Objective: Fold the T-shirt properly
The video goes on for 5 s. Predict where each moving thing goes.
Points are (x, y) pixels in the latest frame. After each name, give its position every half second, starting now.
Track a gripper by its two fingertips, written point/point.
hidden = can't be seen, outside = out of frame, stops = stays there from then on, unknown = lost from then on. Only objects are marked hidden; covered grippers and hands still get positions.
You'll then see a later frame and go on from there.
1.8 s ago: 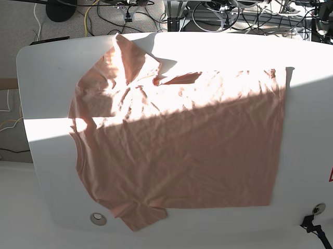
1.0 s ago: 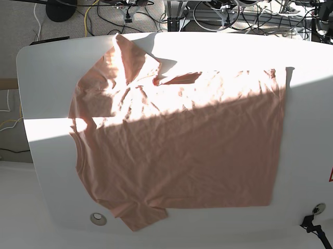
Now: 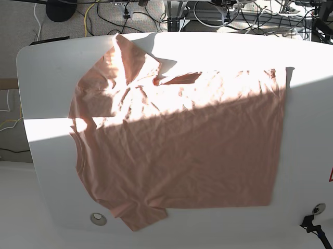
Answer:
robot's left gripper: (223, 4)/(222, 4) outside outside outside outside (256, 35)/(244, 34) (280, 62)/(258, 64) (296, 64)/(276, 68) (297, 62)/(277, 66) (299, 65)/(279, 69) (299, 65)/(279, 69)
robot's right gripper: outside outside outside outside outside (119, 33)/(111, 34) (118, 53)/(108, 52) (117, 53)/(110, 49) (125, 55)/(118, 50) (129, 55)/(122, 51) (135, 56)/(129, 52)

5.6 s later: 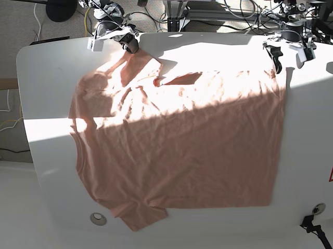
salmon pink T-shirt: (174, 137) (174, 137) (174, 137) (174, 137) (175, 137) (178, 134) (176, 119) (175, 123) (174, 140) (178, 145) (179, 147)
robot's left gripper: (299, 72)/(280, 76) (291, 74)/(273, 77) (284, 73)/(266, 74) (278, 81)/(261, 82) (272, 80)/(268, 80) (276, 79)/(276, 79) (267, 50)/(266, 50) (271, 81)/(270, 81) (282, 117)/(281, 117) (281, 133)/(280, 133) (280, 143)/(279, 143)
robot's right gripper: (133, 53)/(132, 53) (133, 54)/(132, 54) (133, 55)/(132, 54) (133, 55)/(132, 54) (133, 54)/(132, 54) (133, 54)/(132, 54) (128, 32)/(127, 32) (127, 67)/(126, 67) (129, 119)/(128, 119) (119, 139)/(118, 138) (120, 150)/(119, 150)

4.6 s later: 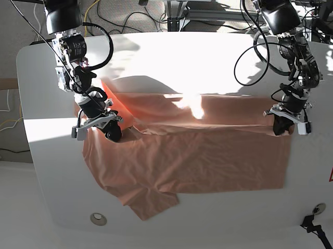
robot's left gripper: (282, 137)/(282, 137) (280, 142)/(279, 142) (307, 147)/(286, 150) (304, 129)/(281, 129) (302, 128)/(279, 128) (302, 127)/(279, 127) (301, 127)/(279, 127) (302, 127)/(279, 128) (302, 128)/(279, 128) (302, 125)/(279, 126) (303, 117)/(281, 118)
robot's right gripper: (117, 143)/(116, 142) (119, 154)/(118, 153) (107, 153)/(91, 151) (103, 114)/(86, 116) (112, 102)/(94, 106) (105, 111)/(102, 112) (96, 128)/(96, 128) (78, 132)/(58, 131) (82, 107)/(64, 105) (92, 106)/(74, 104) (87, 109)/(86, 108)

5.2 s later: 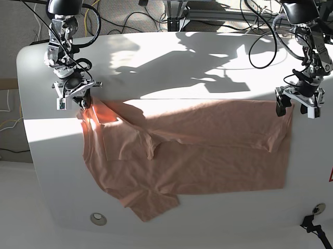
salmon pink T-shirt: (180, 149) (180, 149) (180, 142) (182, 112) (184, 96) (185, 94) stops
robot's left gripper: (303, 116)/(282, 118) (290, 117)/(277, 119) (283, 106)/(279, 106) (280, 69)/(277, 69) (287, 50)/(283, 50) (294, 58)/(287, 57) (317, 88)/(293, 83) (314, 130)/(291, 130) (312, 142)/(292, 146) (295, 141)/(277, 143) (288, 136)/(281, 137)
robot's right gripper: (87, 109)/(86, 109) (87, 109)/(86, 109) (88, 98)/(87, 98) (94, 61)/(93, 61) (90, 48)/(89, 49) (92, 48)/(87, 49) (89, 70)/(73, 72) (94, 119)/(78, 121) (101, 136)/(86, 136) (102, 137)/(87, 138) (118, 180)/(103, 178)

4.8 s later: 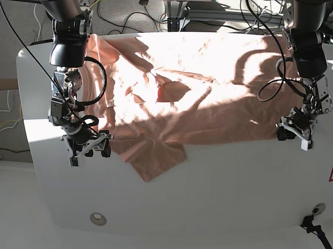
salmon pink T-shirt: (185, 94) (185, 94) (185, 94) (185, 93) (185, 91) (186, 84) (182, 73) (183, 69) (180, 64) stops
robot's left gripper: (288, 139)/(281, 140) (288, 135)/(281, 135) (289, 134)/(281, 135) (285, 134)/(285, 134) (288, 136)/(287, 136) (286, 133)/(285, 133) (276, 98)/(276, 97) (290, 97)/(289, 96) (284, 85)/(276, 82) (307, 119)/(293, 114) (279, 98)/(266, 92)
robot's right gripper: (104, 163)/(90, 161) (127, 174)/(114, 172) (139, 159)/(125, 158) (138, 154)/(138, 154) (135, 154)/(134, 154) (125, 136)/(124, 136) (125, 105)/(125, 106) (121, 96)/(121, 96) (125, 84)/(113, 89) (114, 116)/(98, 121) (128, 92)/(113, 95)

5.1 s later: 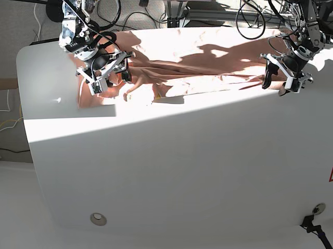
salmon pink T-shirt: (180, 64) (180, 64) (180, 65) (179, 76) (178, 92) (178, 93) (176, 94) (169, 95) (162, 97) (146, 99) (145, 99)
robot's left gripper: (279, 95)/(265, 89) (282, 89)/(267, 81) (261, 73)/(261, 73) (253, 91)/(253, 91) (257, 103)/(253, 101) (302, 101)/(287, 100) (289, 93)/(275, 92) (276, 97)/(274, 96) (234, 102)/(232, 101) (178, 108)/(176, 107) (159, 116)/(145, 99)
robot's right gripper: (129, 81)/(114, 85) (130, 78)/(114, 83) (130, 88)/(130, 88) (127, 91)/(127, 91) (122, 106)/(122, 106) (122, 107)/(122, 107) (123, 107)/(122, 107) (123, 107)/(123, 107) (125, 108)/(125, 108) stops

